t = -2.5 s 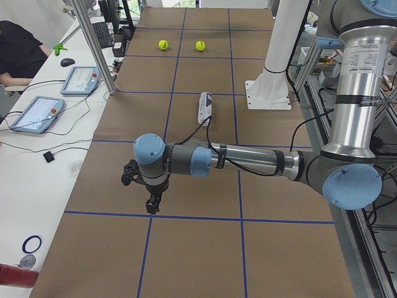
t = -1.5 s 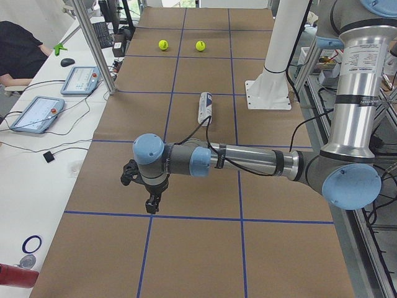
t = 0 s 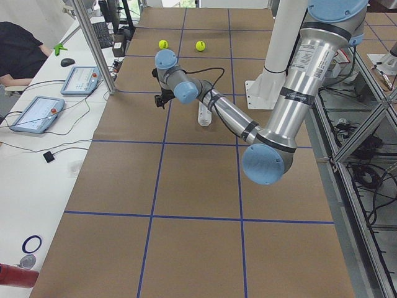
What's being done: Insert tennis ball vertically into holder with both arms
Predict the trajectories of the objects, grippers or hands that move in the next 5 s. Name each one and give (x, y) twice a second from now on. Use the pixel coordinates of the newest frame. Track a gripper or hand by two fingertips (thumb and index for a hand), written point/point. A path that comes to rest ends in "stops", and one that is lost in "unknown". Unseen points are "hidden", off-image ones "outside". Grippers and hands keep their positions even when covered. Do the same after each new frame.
robot's left gripper: (163, 109)/(179, 103) (180, 86)/(195, 81) (187, 83)/(201, 80) (192, 87)/(206, 86) (194, 90)/(208, 89) (194, 92)/(208, 91) (194, 93)/(208, 92) (196, 94)/(210, 93) (197, 96)/(211, 95) (199, 97)/(213, 96) (200, 98)/(213, 97)

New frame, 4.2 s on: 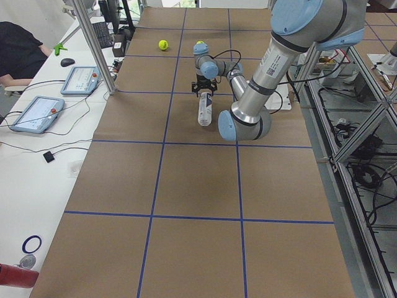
clear tennis ball can: (205, 109) (205, 109) (205, 109) (205, 109) (204, 107) (200, 100) (197, 93) (191, 75) (184, 63) (180, 66) (180, 72)
robot's left gripper: (198, 97)/(212, 96) (199, 97)/(213, 97) (200, 98)/(213, 97) (199, 98)/(213, 97) (199, 99)/(211, 98) (197, 95)/(209, 94) (192, 80)/(204, 80) (183, 56)/(195, 55) (175, 42)/(186, 38) (169, 48)/(181, 42) (169, 61)/(181, 55)

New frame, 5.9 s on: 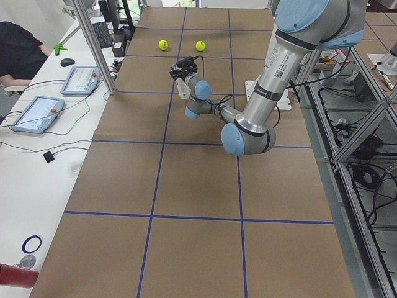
clear tennis ball can: (181, 81) (183, 82) (185, 83) (187, 83) (187, 84) stops
robot's left gripper: (172, 68)/(184, 63) (177, 71)/(188, 65) (177, 71)/(188, 65) (177, 71)/(189, 66) (177, 72)/(190, 65) (177, 72)/(190, 65) (177, 71)/(190, 64) (179, 64)/(193, 58) (182, 75)/(196, 68) (181, 87)/(195, 80) (181, 95)/(195, 88)
robot's right gripper: (194, 2)/outside (194, 2)/outside (194, 2)/outside (194, 2)/outside (194, 2)/outside (194, 2)/outside (194, 2)/outside (194, 2)/outside (194, 2)/outside (192, 1)/outside (192, 11)/(193, 7)

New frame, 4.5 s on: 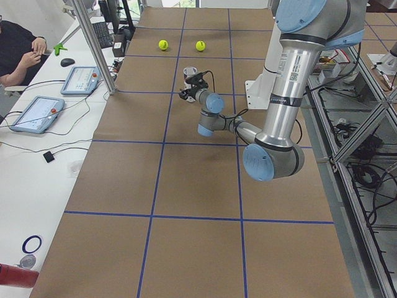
yellow tennis ball: (200, 46) (200, 46) (200, 46) (200, 46) (200, 46) (200, 46) (198, 45) (196, 44) (189, 41) (187, 40) (184, 39)
hand on the left: (35, 52)/(40, 54) (36, 53)/(41, 55) (37, 54)/(42, 56) (37, 55)/(43, 57) (37, 55)/(42, 57) (37, 55)/(42, 57) (38, 56)/(43, 58) (38, 56)/(44, 58) (38, 56)/(44, 59) (38, 60)/(44, 62) (38, 63)/(43, 66)
hand on the right: (32, 47)/(35, 52) (37, 50)/(39, 55) (42, 53)/(43, 58) (44, 54)/(46, 59) (40, 53)/(42, 59) (38, 52)/(40, 58) (40, 50)/(42, 56) (42, 49)/(44, 54) (43, 48)/(46, 52) (40, 51)/(43, 56) (38, 53)/(41, 59)
robot's left gripper: (181, 88)/(195, 81) (181, 95)/(195, 88) (181, 96)/(195, 89) (181, 97)/(194, 89) (181, 97)/(194, 90) (181, 98)/(194, 91) (181, 98)/(194, 91) (181, 100)/(194, 93) (184, 103)/(196, 96) (192, 104)/(205, 97) (193, 101)/(206, 95)
robot's right gripper: (192, 2)/outside (192, 12)/(193, 8) (193, 28)/(194, 24) (196, 39)/(197, 35) (200, 45)/(199, 40) (202, 48)/(201, 43) (202, 50)/(201, 45) (198, 48)/(198, 45) (191, 45)/(191, 41) (187, 44)/(187, 40) (186, 43)/(186, 40)

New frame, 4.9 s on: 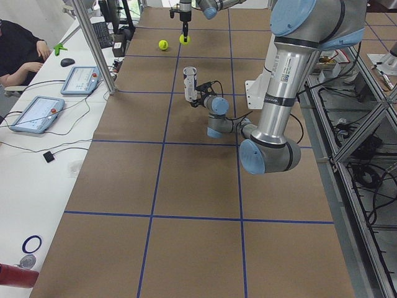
robot's left gripper: (193, 101)/(206, 96) (191, 95)/(204, 91) (190, 94)/(203, 89) (189, 94)/(201, 89) (188, 93)/(201, 88) (188, 93)/(200, 88) (187, 92)/(199, 88) stops

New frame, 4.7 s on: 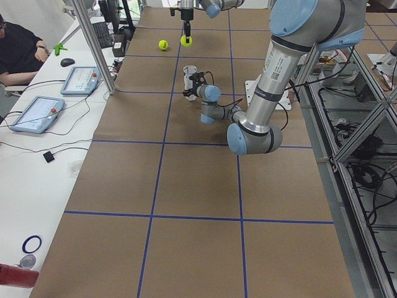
yellow tennis ball: (186, 41) (188, 43) (188, 47) (186, 51) (183, 55) (183, 58) (184, 59) (185, 60) (186, 61) (187, 65) (190, 74)
hand on the right: (37, 57)/(43, 61) (41, 56)/(46, 60) (43, 56)/(47, 60) stops
robot's right gripper: (187, 45)/(186, 42) (190, 46)/(189, 44) (191, 49)/(190, 47) (185, 56)/(184, 54) (183, 60)/(183, 57) (185, 62)/(184, 59) (186, 63)/(185, 60) stops

